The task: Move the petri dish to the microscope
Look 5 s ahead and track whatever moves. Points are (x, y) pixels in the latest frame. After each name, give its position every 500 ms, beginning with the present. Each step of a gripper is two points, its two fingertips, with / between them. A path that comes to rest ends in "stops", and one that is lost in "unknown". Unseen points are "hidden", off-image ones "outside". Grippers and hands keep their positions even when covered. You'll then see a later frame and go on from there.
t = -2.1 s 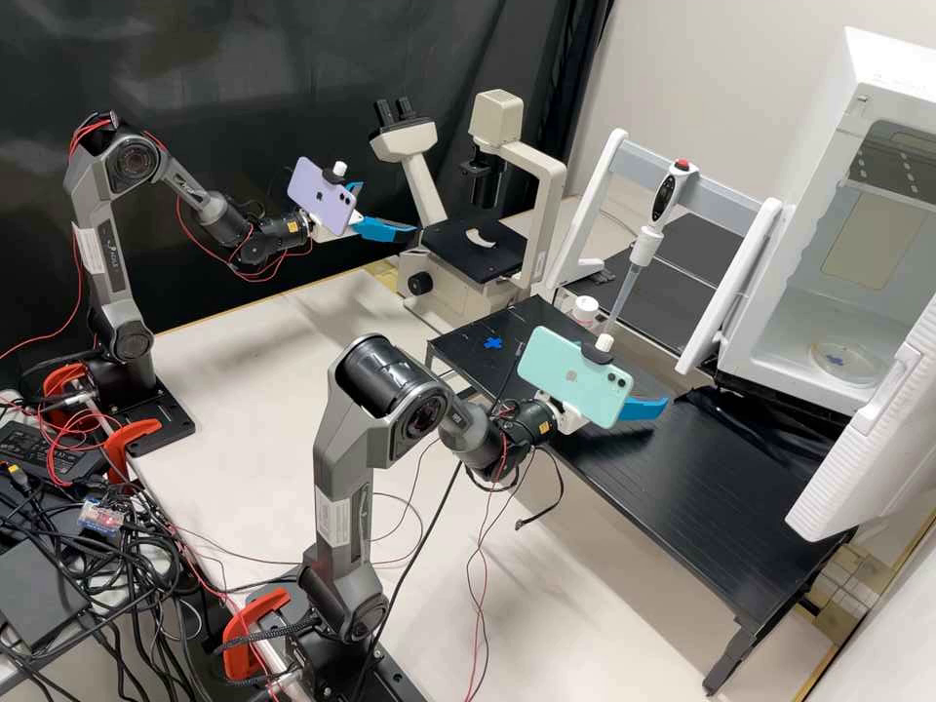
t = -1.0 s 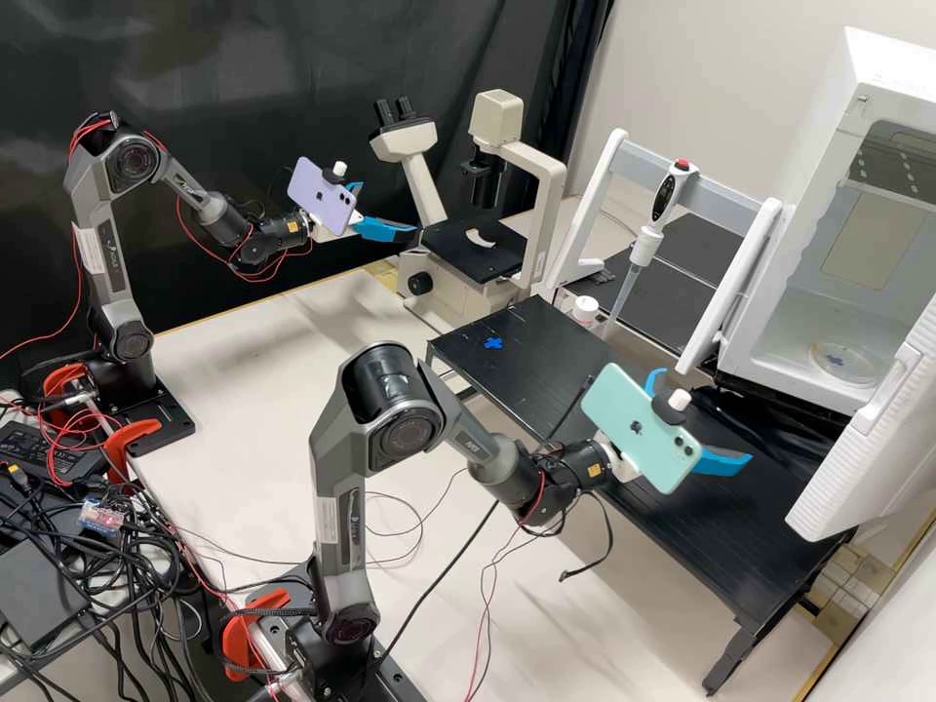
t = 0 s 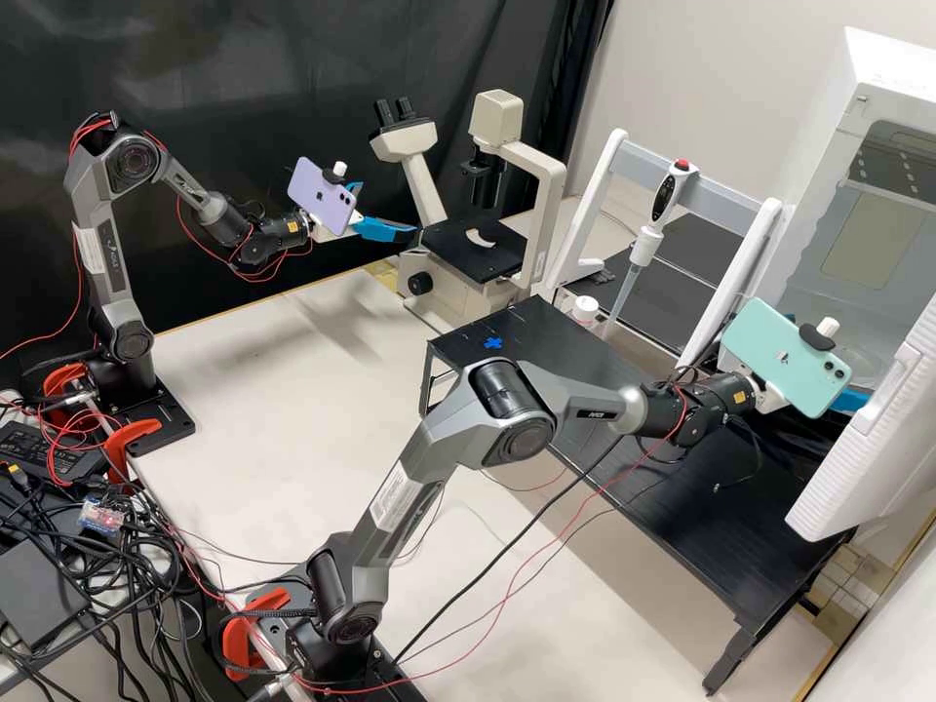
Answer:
clear petri dish: (845, 363) (845, 363) (845, 363) (845, 363) (845, 363) hidden hidden hidden hidden (829, 369) (801, 367)
robot's right gripper: (878, 398)/(801, 326) (888, 400)/(811, 334) (895, 400)/(813, 341) (884, 381)/(803, 320) (888, 386)/(804, 329) (885, 383)/(831, 345) (883, 387)/(831, 348) (882, 387)/(829, 348) (879, 384)/(826, 344) (872, 394)/(817, 353) (845, 396)/(786, 352)

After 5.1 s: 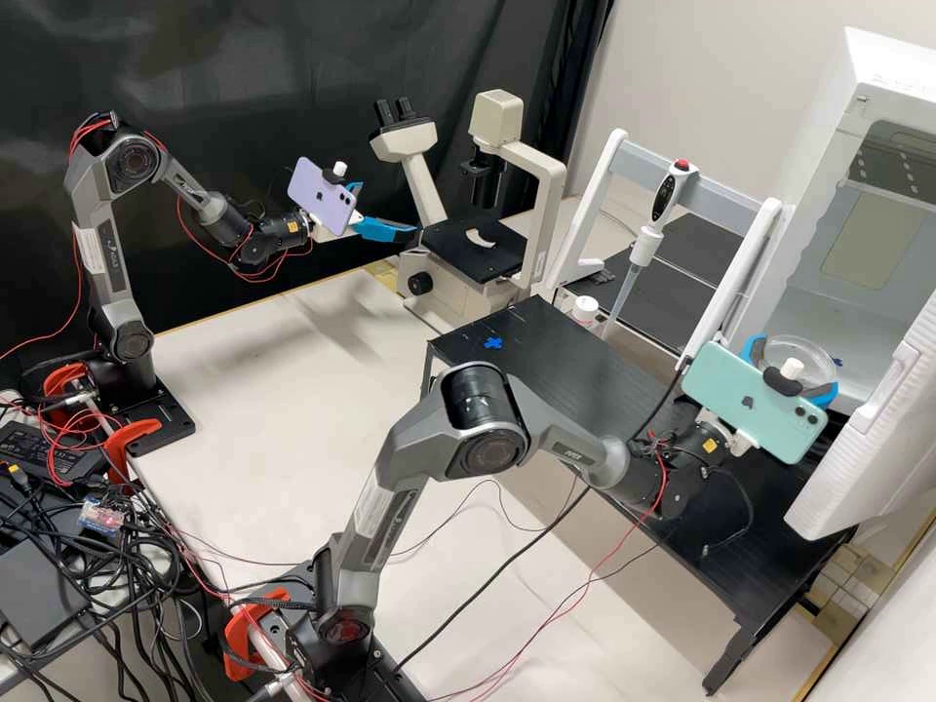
clear petri dish: (794, 367) (658, 327) (564, 294) (497, 265) (456, 247) hidden hidden hidden hidden hidden hidden
robot's right gripper: (833, 389)/(773, 346) (703, 367)/(644, 329) (566, 279)/(503, 263) (516, 251)/(457, 244) (498, 250)/(443, 241) (501, 258)/(450, 245) (493, 251)/(444, 241) (501, 245)/(452, 233) (515, 247)/(441, 231) (527, 257)/(454, 241) (522, 257)/(443, 238)

